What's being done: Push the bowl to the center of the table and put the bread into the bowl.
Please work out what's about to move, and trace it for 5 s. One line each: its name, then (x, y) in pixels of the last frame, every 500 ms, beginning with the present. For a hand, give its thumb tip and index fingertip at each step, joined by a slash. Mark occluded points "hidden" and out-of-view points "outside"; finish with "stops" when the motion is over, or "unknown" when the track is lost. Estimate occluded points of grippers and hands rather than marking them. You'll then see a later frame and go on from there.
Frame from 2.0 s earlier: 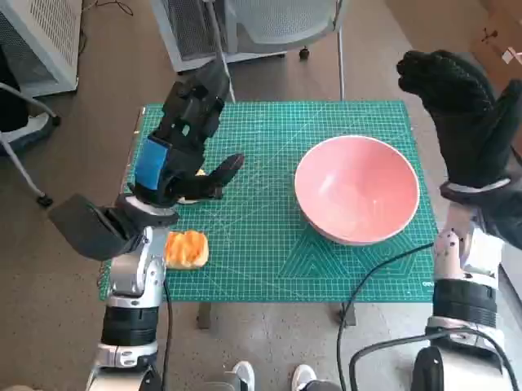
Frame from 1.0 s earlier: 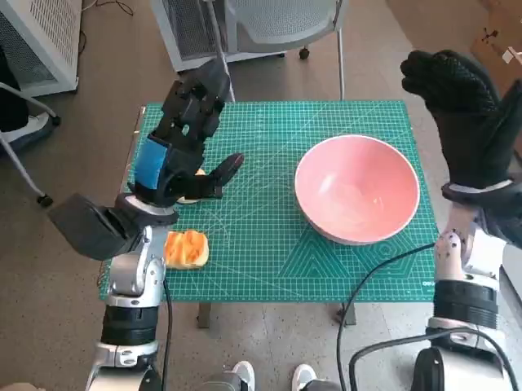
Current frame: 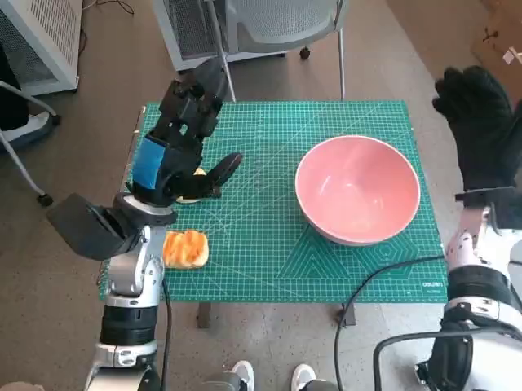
pink bowl: (356, 191) (356, 191) (356, 191) (356, 191) (356, 191) (356, 191) (347, 192) (327, 195) (307, 199) (292, 202) (284, 204)
hand on the left: (240, 156)/(223, 75) (238, 155)/(222, 73) (237, 155)/(220, 73) (232, 157)/(214, 77) (228, 161)/(210, 83) (224, 163)/(206, 87) (219, 165)/(201, 90) (216, 166)/(198, 92) (211, 169)/(192, 96) (204, 173)/(182, 100) (196, 173)/(172, 103)
hand on the right: (520, 99)/(449, 72) (520, 101)/(465, 90) (511, 115)/(461, 109) (499, 131)/(454, 131) (475, 147)/(436, 147) (463, 149)/(424, 148) (449, 148)/(411, 147) (427, 135)/(390, 136) (402, 126)/(365, 127) (382, 122)/(346, 125) (370, 120)/(334, 125)

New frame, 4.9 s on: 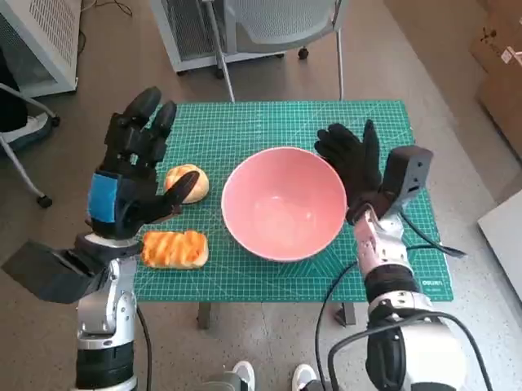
hand on the left: (197, 173)/(172, 103) (194, 171)/(170, 103) (203, 171)/(181, 101) (214, 165)/(196, 92) (205, 186)/(197, 107) (183, 225)/(191, 139) (164, 258)/(184, 169) (166, 266)/(192, 191) (171, 268)/(192, 207) (177, 265)/(191, 212) (179, 261)/(192, 215)
hand on the right: (369, 121)/(334, 126) (370, 114)/(334, 119) (418, 65)/(363, 58) (467, 81)/(379, 61) (485, 91)/(383, 65) (481, 96)/(380, 68) (475, 100)/(375, 72) (468, 99)/(369, 74) stops

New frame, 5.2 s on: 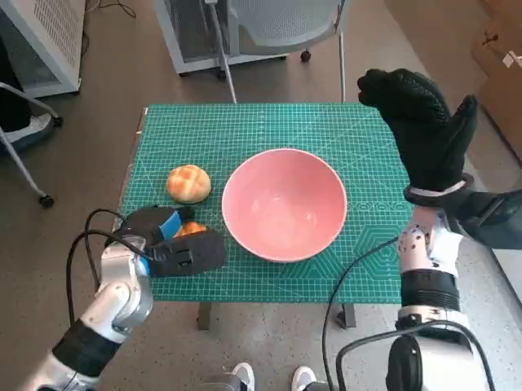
long striped bread: (177, 243) (177, 241) (177, 231) (188, 209) (229, 189) (278, 180) (287, 183) (282, 187) (282, 191) (283, 196) (284, 201)
hand on the left: (180, 259)/(193, 217) (180, 258)/(192, 217) (178, 251)/(195, 206) (184, 231)/(208, 181) (220, 210)/(252, 161) (266, 198)/(300, 154) (278, 199)/(309, 161) (271, 199)/(304, 161) (267, 197)/(304, 153) (246, 189)/(281, 131) (221, 180)/(254, 108)
hand on the right: (471, 98)/(369, 74) (473, 98)/(369, 74) (473, 98)/(369, 73) (474, 99)/(370, 74) (476, 99)/(372, 75) (485, 100)/(379, 74) (496, 103)/(388, 74) (496, 105)/(389, 75) (490, 106)/(385, 77) stops

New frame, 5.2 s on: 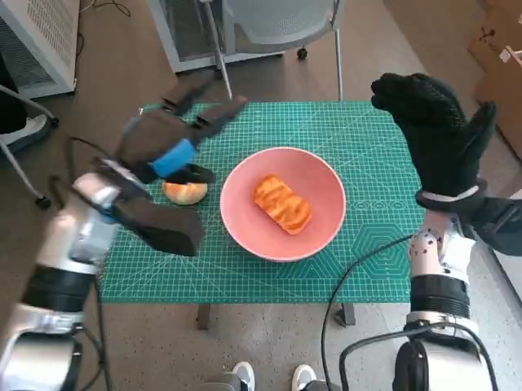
round bread bun: (188, 183) (188, 183) (188, 183) (188, 183) (188, 183) (188, 183) (188, 183) (188, 183) (185, 185) (182, 182) (210, 171)
hand on the left: (213, 177)/(245, 100) (172, 180)/(198, 105) (168, 193)/(190, 121) (175, 198)/(193, 134) (184, 200)/(202, 146) (190, 199)/(208, 153) (191, 199)/(206, 159) (193, 198)/(203, 165) (189, 200)/(202, 171) (187, 198)/(199, 172) (212, 188)/(230, 157)
hand on the right: (489, 105)/(383, 78) (487, 102)/(381, 76) (485, 99)/(379, 74) (485, 99)/(379, 74) (488, 98)/(380, 74) (493, 97)/(383, 72) (497, 97)/(385, 71) (501, 98)/(387, 70) (499, 102)/(387, 74) (499, 104)/(387, 75) (496, 105)/(385, 77)

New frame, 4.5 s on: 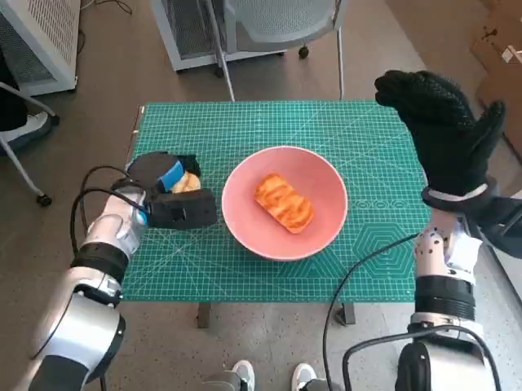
round bread bun: (182, 182) (210, 171) (238, 160) (268, 166) (293, 191) (290, 193) (301, 187) (306, 184) stops
hand on the left: (187, 198)/(199, 172) (212, 188)/(230, 157) (236, 177)/(261, 142) (263, 183)/(291, 148) (286, 206)/(317, 178) (282, 210)/(316, 177) (286, 199)/(314, 140) (287, 188)/(302, 113) (267, 149)/(260, 73) (243, 122)/(229, 53) (224, 118)/(217, 54)

